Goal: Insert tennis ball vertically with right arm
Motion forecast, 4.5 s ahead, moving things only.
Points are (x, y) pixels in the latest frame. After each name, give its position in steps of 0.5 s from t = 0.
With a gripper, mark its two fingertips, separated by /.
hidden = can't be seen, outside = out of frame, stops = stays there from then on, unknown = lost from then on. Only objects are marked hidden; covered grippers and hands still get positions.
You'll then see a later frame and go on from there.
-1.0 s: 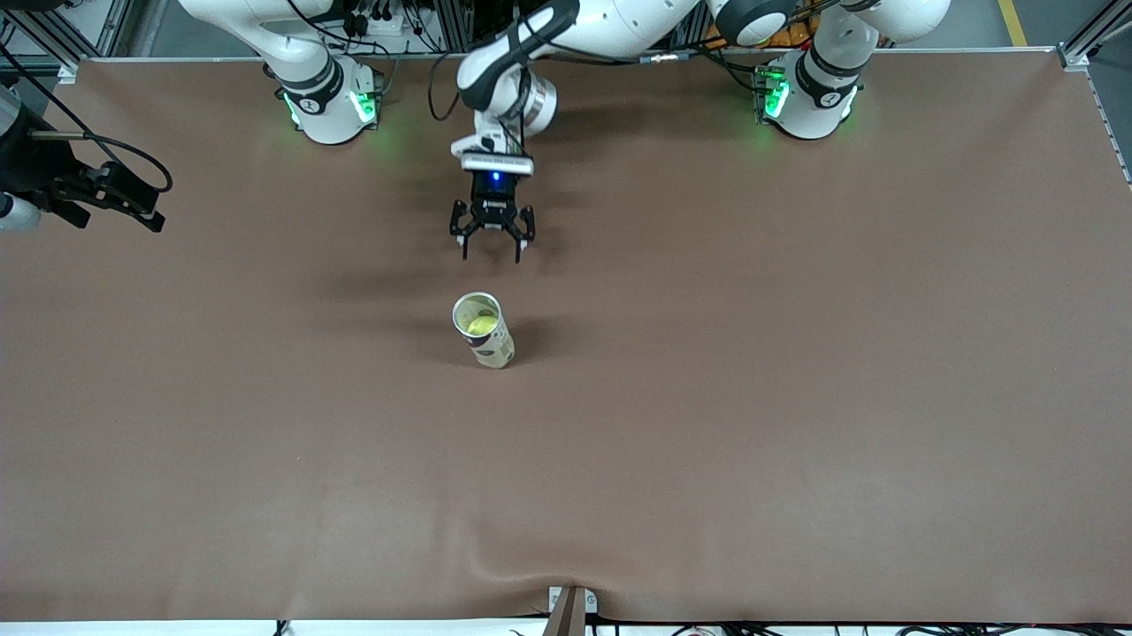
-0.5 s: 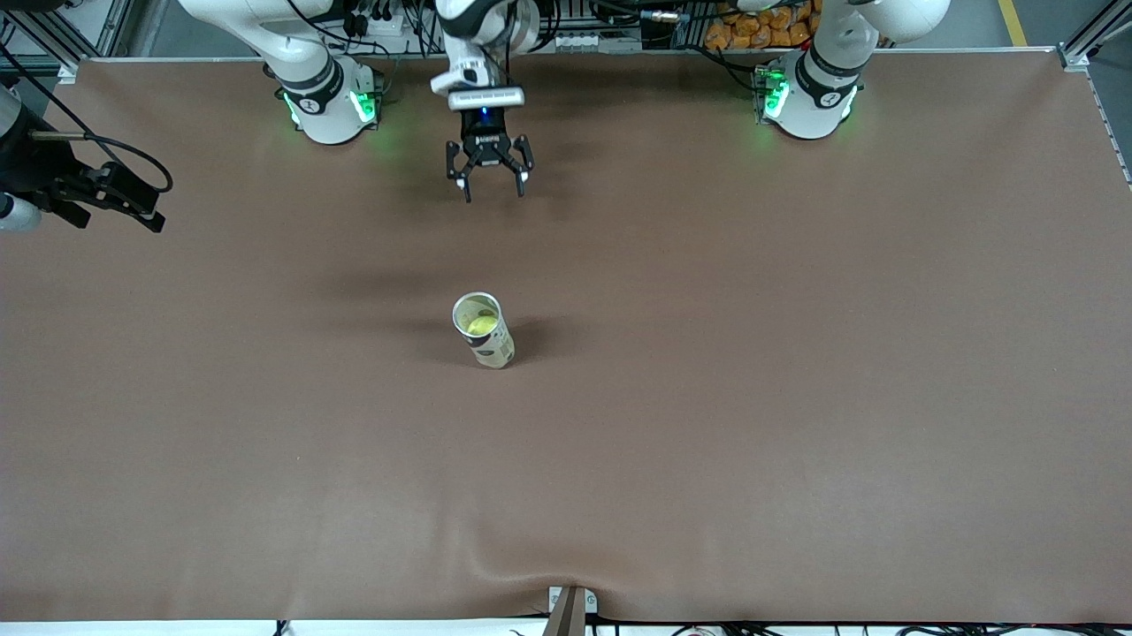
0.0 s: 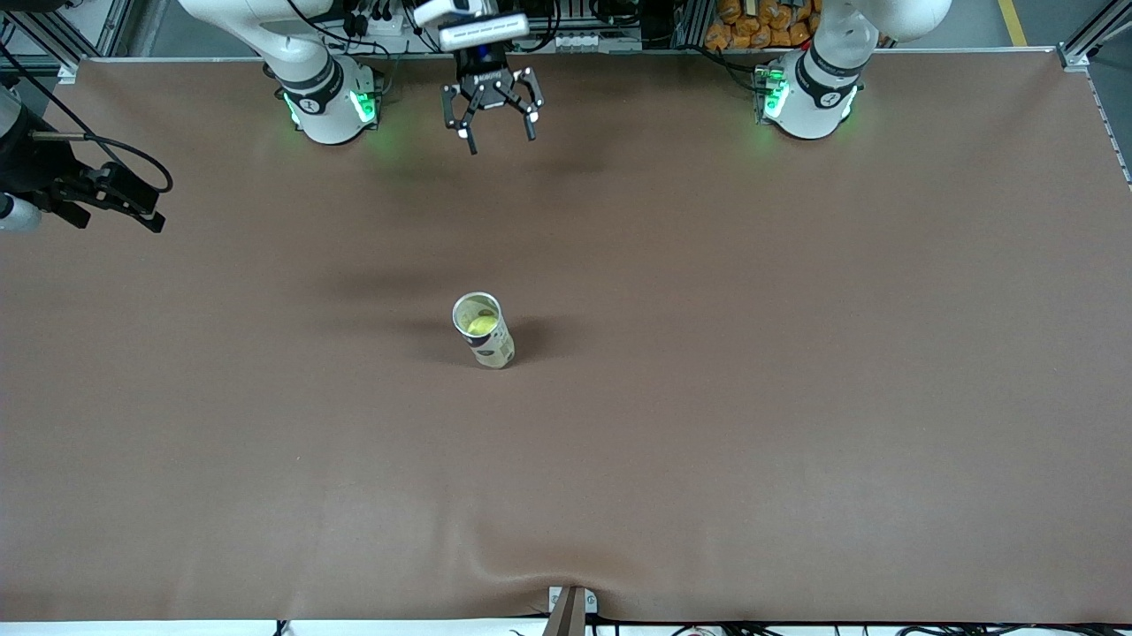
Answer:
robot's left gripper: (477, 153)/(530, 140) (511, 154)/(573, 136) (598, 215)/(666, 195) (742, 254)/(816, 238) (872, 270)/(949, 263) (966, 240)/(1047, 244) (978, 226)/(1057, 233) (1008, 226)/(1090, 230) (1016, 224)/(1098, 226) (1020, 206)/(1100, 202)

